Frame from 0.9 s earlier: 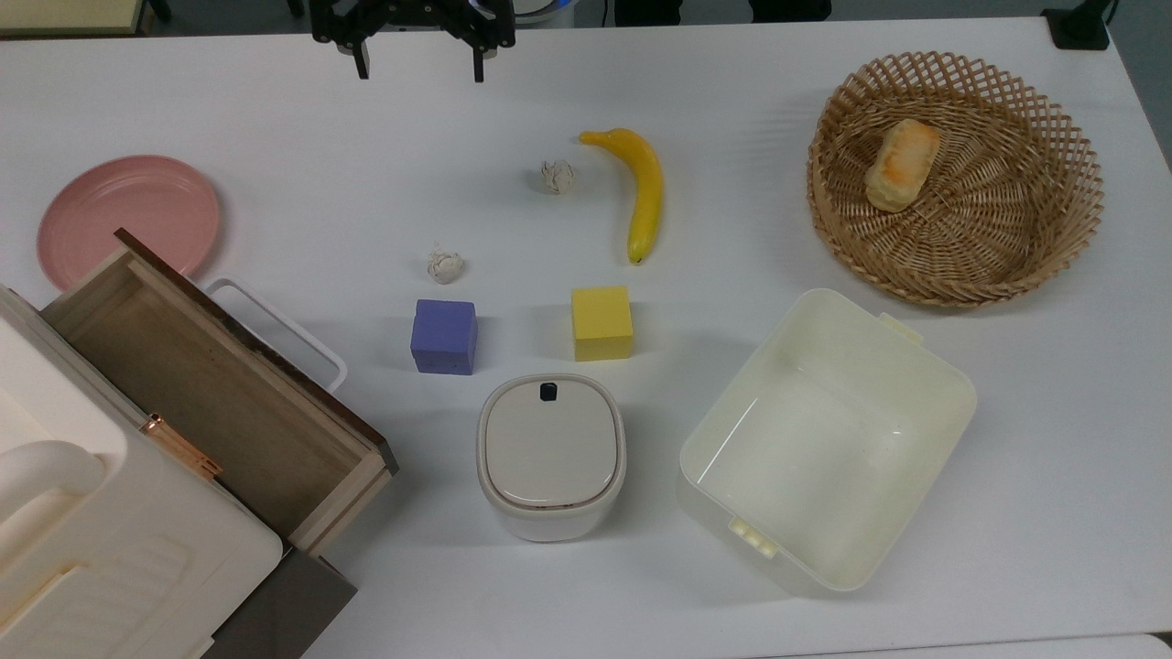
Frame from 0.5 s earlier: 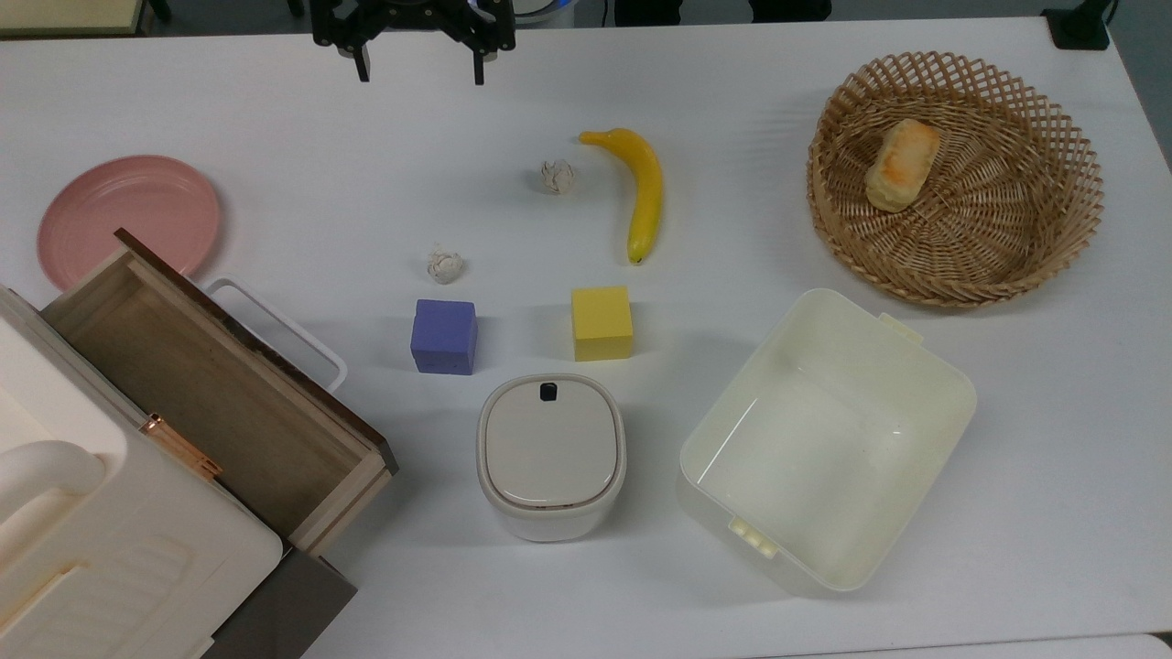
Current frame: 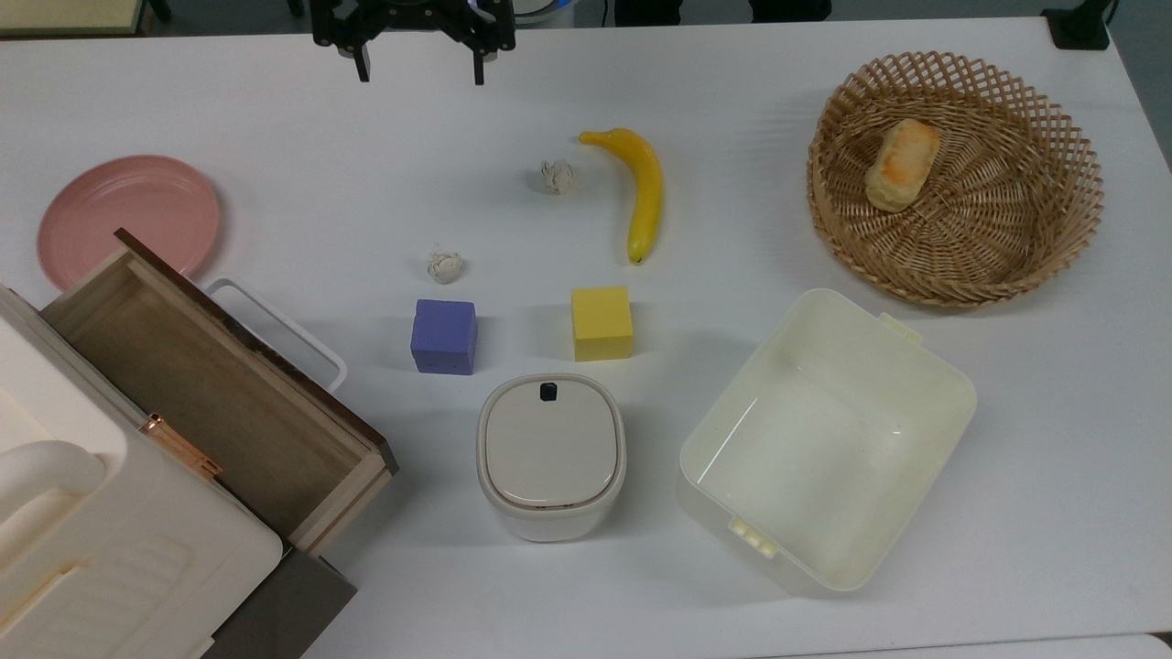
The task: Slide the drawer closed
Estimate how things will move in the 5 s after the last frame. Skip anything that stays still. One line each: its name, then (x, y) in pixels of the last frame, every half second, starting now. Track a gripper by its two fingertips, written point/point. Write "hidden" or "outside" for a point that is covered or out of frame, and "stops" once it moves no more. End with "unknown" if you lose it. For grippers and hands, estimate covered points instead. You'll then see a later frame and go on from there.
wooden drawer with white handle: (212, 405) (212, 405) (212, 405) (212, 405) (212, 405) (212, 405) (212, 405) (212, 405) (212, 405) (209, 406) (178, 434)
gripper: (371, 74)/(475, 77) (372, 75)/(474, 78) (394, 84)/(455, 84) (425, 87)/(426, 87) (420, 87)/(421, 87) (395, 133)/(396, 133) (364, 205)/(365, 205) (350, 282)/(350, 282) (323, 327)/(324, 327) (312, 344)/(312, 344) (270, 370)/(271, 370)

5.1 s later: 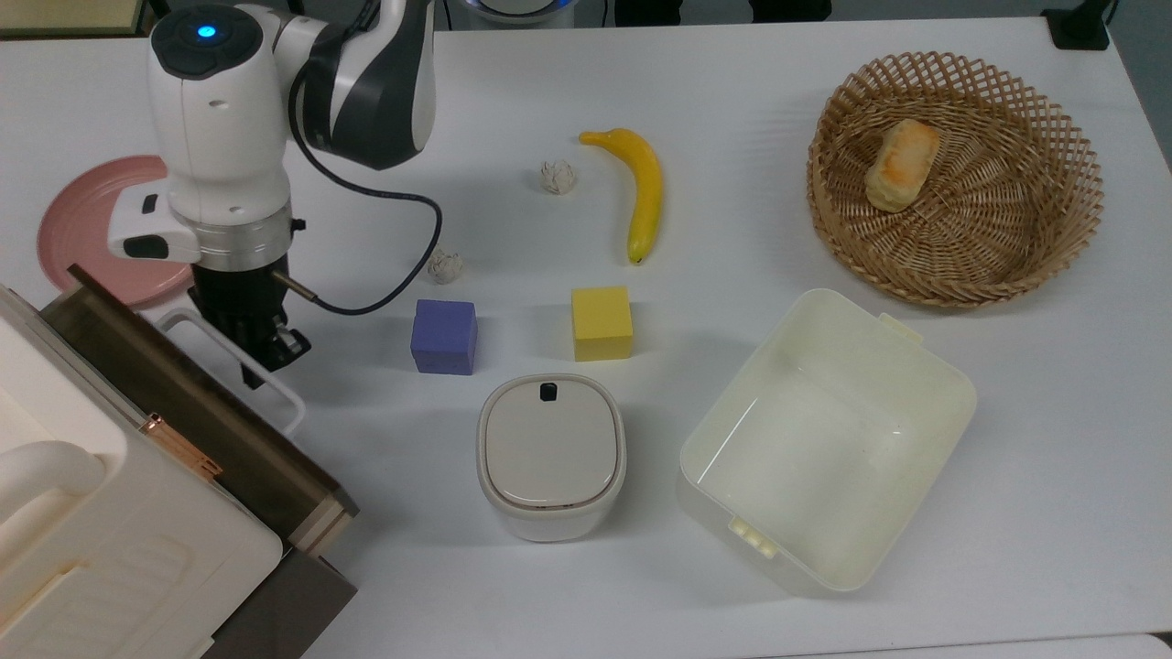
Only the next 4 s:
wooden drawer with white handle: (170, 441) (137, 471) (129, 479) stops
gripper: (259, 379)/(259, 379) (224, 413)/(224, 413) (221, 431)/(221, 431) (214, 435)/(215, 435) (217, 429)/(218, 429) (340, 353)/(341, 353) (434, 236)/(435, 236) (437, 124)/(439, 124) (402, 62)/(459, 66)

